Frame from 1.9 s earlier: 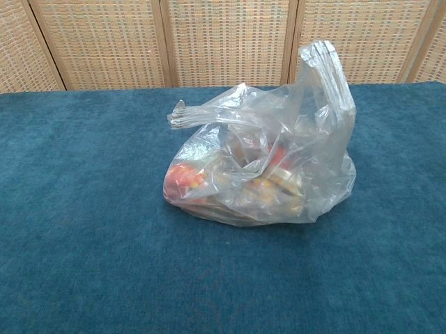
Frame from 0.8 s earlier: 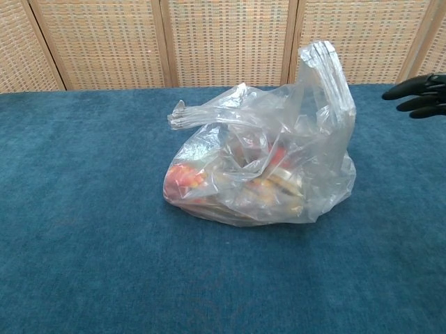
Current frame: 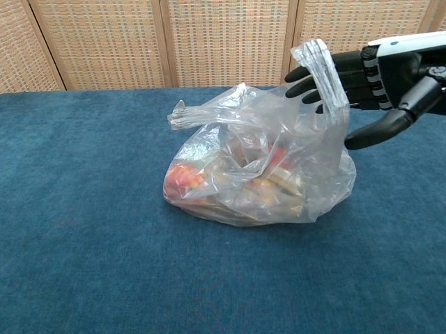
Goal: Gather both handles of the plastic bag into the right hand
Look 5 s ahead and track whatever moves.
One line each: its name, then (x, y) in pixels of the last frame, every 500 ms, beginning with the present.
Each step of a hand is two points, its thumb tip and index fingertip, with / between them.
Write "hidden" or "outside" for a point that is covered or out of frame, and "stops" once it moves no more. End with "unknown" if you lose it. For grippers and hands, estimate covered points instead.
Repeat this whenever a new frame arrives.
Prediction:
clear plastic bag of groceries: (268, 154) (265, 154) (265, 150) (265, 143) (267, 142) (268, 144) (268, 145) (268, 146) (266, 145) (262, 141) (261, 137)
left robot hand: outside outside outside outside (76, 138)/(98, 79) (135, 133)/(146, 83) (173, 138)/(184, 94) (196, 132)/(203, 102) (197, 107)/(196, 91) (169, 71)/(171, 49) (161, 49)/(163, 25)
right robot hand: (346, 144)/(286, 79) (278, 105)/(244, 78) (250, 0)/(207, 29) (262, 0)/(219, 5) (279, 0)/(236, 0) (286, 0)/(245, 5) (286, 0)/(246, 11) (285, 0)/(245, 16) (283, 0)/(245, 21) stops

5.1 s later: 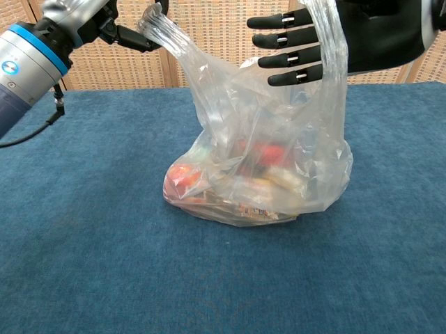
clear plastic bag of groceries: (261, 136) (261, 135) (262, 129) (260, 125) stops
left robot hand: (160, 46)/(162, 22) (169, 37)/(172, 15) (173, 12)/(176, 4) (172, 0)/(176, 0) outside outside outside outside outside outside outside
right robot hand: (285, 0)/(247, 23) (286, 0)/(250, 26) (289, 0)/(253, 20) (280, 0)/(243, 5) (267, 0)/(229, 0) (259, 0)/(225, 0) (251, 0)/(216, 0) (240, 0)/(207, 0) (223, 0)/(192, 0) (215, 0)/(183, 0) (221, 0)/(189, 0)

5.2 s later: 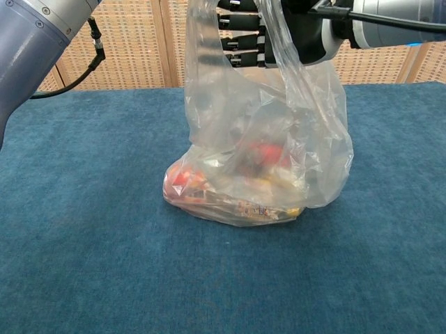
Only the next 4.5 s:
clear plastic bag of groceries: (260, 125) (259, 126) (259, 128) (263, 131) (267, 133) (269, 133) (271, 130) (272, 127) (273, 124) (271, 121)
right robot hand: (223, 0)/(192, 0) (216, 0)/(179, 0) (217, 0)/(177, 2) (231, 5)/(197, 9) (244, 13)/(213, 14) (259, 8)/(231, 9) (275, 0)/(251, 1) (292, 0)/(273, 0) (303, 0)/(287, 0) (306, 0)/(290, 0)

